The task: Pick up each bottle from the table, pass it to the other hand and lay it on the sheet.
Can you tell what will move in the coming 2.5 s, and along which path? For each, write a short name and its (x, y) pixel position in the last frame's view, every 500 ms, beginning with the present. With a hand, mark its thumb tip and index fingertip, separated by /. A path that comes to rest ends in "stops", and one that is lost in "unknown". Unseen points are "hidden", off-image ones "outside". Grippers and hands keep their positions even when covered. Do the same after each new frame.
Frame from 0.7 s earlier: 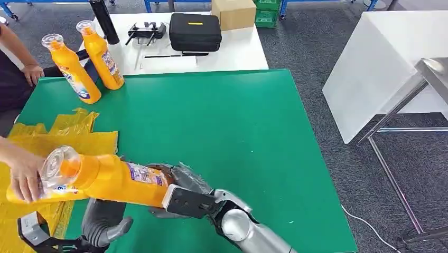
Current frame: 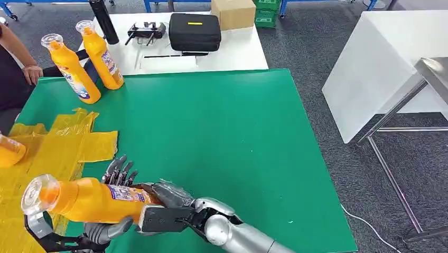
orange juice bottle: (91, 201) (91, 203) (90, 205) (91, 199) (41, 176) (48, 192)
orange juice bottle: (4, 150) (21, 120) (39, 90) (46, 78) stops
left robot hand: (130, 219)/(124, 157) (129, 221)/(118, 168) (127, 223)/(112, 180) (127, 215)/(102, 180) (34, 198)/(25, 162) (32, 211)/(29, 182)
right robot hand: (137, 229)/(133, 186) (137, 230)/(134, 188) (137, 231)/(135, 189) (145, 238)/(139, 184) (182, 217)/(183, 163) (201, 207)/(204, 153)

